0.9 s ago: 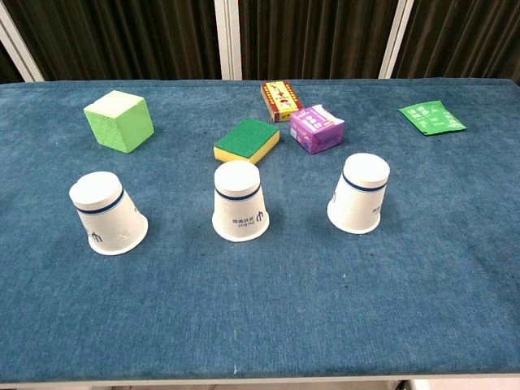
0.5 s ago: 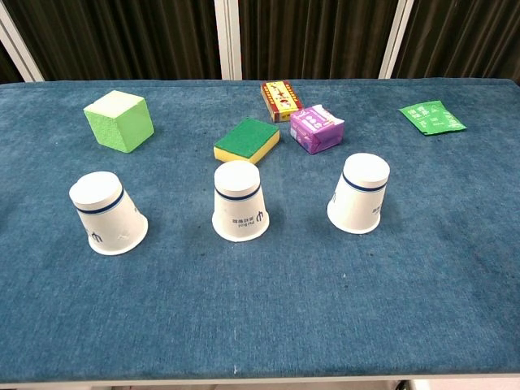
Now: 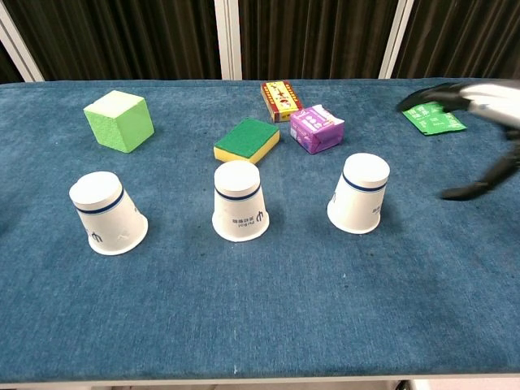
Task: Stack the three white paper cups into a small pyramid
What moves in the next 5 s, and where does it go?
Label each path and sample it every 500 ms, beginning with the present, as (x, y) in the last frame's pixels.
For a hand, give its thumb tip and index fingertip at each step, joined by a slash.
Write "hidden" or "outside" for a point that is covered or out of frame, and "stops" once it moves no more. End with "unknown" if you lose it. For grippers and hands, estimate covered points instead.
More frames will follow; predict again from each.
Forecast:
white paper cup: (358, 194) (358, 194) (348, 188) (312, 195) (294, 202) stops
white paper cup: (109, 214) (109, 214) (109, 214) (109, 214) (109, 214) (109, 214) (109, 214) (109, 214) (110, 212) (126, 192) (192, 134)
left robot hand: outside outside outside outside outside outside (0, 215)/(44, 124) (44, 226)/(92, 147) (82, 219)/(118, 166) (101, 193)/(130, 151) (166, 133)/(195, 85)
right robot hand: (440, 195)/(398, 109) (376, 198)/(348, 150) (360, 191)/(337, 150) (322, 198)/(299, 159) (302, 207)/(279, 168) (306, 202)/(272, 139) (413, 135)/(381, 51) outside outside outside outside

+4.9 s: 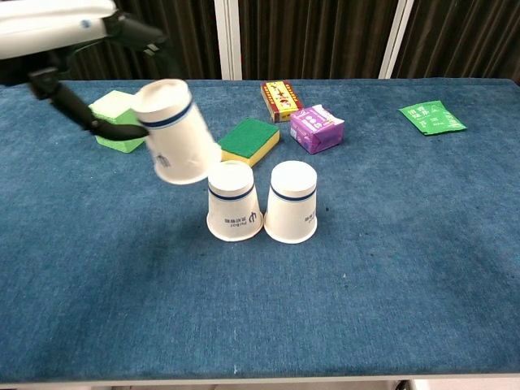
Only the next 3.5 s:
white paper cup: (176, 132) (257, 140) (257, 143) (257, 146) stops
left robot hand: (149, 132)/(176, 83) (236, 136)/(267, 93) (238, 139)/(268, 98) (240, 141)/(267, 102) (243, 140)/(269, 97) (192, 107)/(227, 45) (121, 64)/(142, 0) outside

